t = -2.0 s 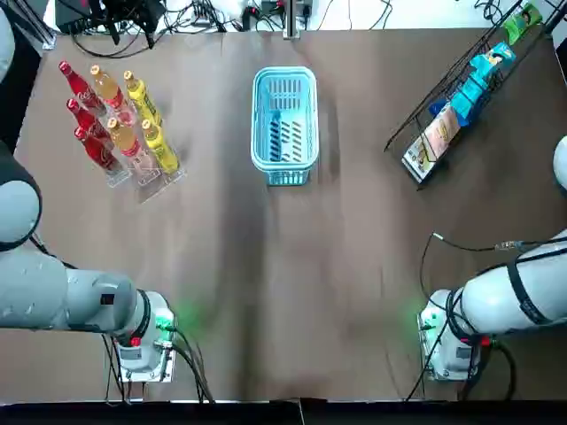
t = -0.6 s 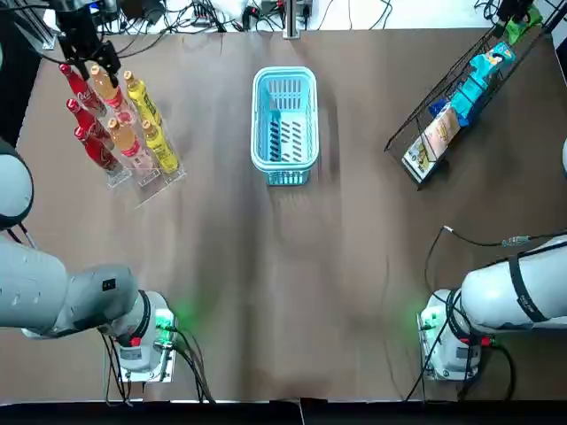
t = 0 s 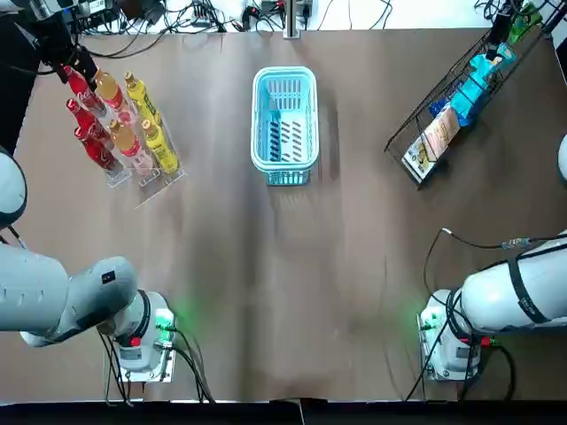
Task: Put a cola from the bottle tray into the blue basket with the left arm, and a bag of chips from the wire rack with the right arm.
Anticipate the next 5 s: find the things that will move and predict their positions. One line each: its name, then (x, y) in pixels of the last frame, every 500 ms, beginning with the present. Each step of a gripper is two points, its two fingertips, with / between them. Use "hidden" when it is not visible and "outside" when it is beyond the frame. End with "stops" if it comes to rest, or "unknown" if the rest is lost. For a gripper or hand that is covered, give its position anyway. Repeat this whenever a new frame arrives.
red cola bottle: (92, 125) (92, 125) (92, 125) (91, 121) (89, 118) (90, 113) (117, 89) (160, 84) (211, 102) (248, 114) (262, 123)
teal bag of chips: (493, 61) (492, 64) (492, 66) (493, 64) (494, 62) (495, 59) (498, 48) (488, 39) (451, 38) (413, 37) (382, 45)
left gripper: (66, 82)/(94, 89) (70, 95)/(94, 101) (75, 108)/(94, 114) (73, 106)/(89, 110) (70, 104)/(85, 106) (70, 100)/(83, 100) (100, 70)/(113, 69) (147, 62)/(160, 60) (199, 82)/(214, 80) (237, 96)/(252, 95) (253, 107)/(268, 105)
right gripper: (489, 59)/(501, 53) (489, 64)/(499, 59) (489, 68)/(497, 65) (491, 64)/(498, 61) (494, 59)/(499, 57) (496, 54)/(501, 52) (500, 42)/(504, 41) (490, 35)/(495, 34) (454, 34)/(459, 34) (418, 34)/(422, 34) (386, 44)/(390, 45)

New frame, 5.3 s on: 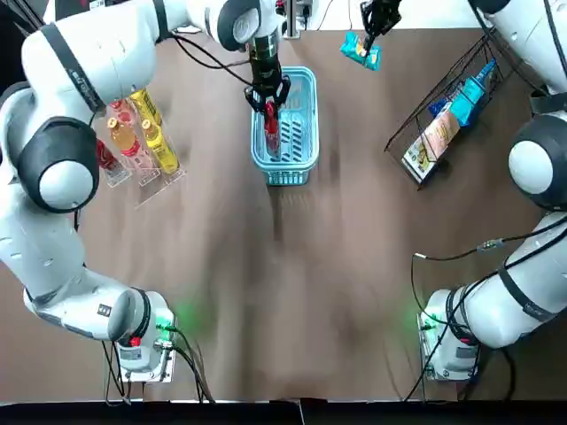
red cola bottle: (272, 129) (278, 136) (280, 140) stops
teal bag of chips: (361, 51) (339, 70) (331, 75) (327, 75) (320, 75) (304, 80) (294, 104) (288, 123) (288, 128) stops
left gripper: (264, 113)/(278, 112) (270, 122)/(284, 120) (272, 128)/(286, 126) (262, 116)/(280, 112) (244, 93)/(269, 85) (207, 67)/(238, 62) (170, 52)/(201, 55) (142, 42)/(173, 49) (128, 42)/(156, 43) (117, 41)/(144, 38) (118, 36)/(147, 35)
right gripper: (364, 50)/(369, 51) (342, 68)/(346, 69) (335, 73)/(338, 74) (331, 73)/(334, 74) (324, 73)/(327, 74) (307, 78)/(311, 79) (297, 84)/(303, 83) (302, 80)/(309, 79) (332, 61)/(340, 62) (373, 38)/(381, 40) (440, 14)/(447, 17)

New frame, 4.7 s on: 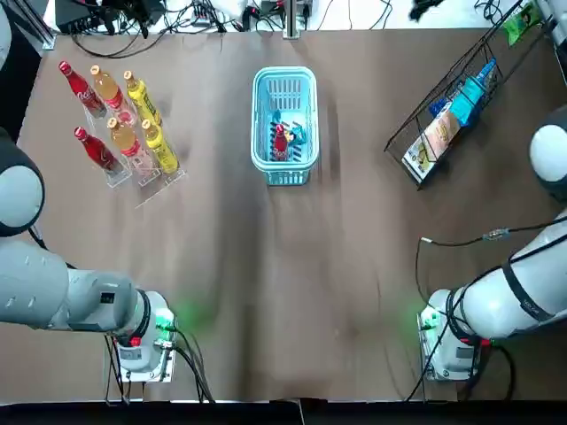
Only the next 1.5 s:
right gripper: (410, 18)/(417, 21) (452, 12)/(460, 14) (465, 10)/(480, 12) (466, 10)/(492, 12)

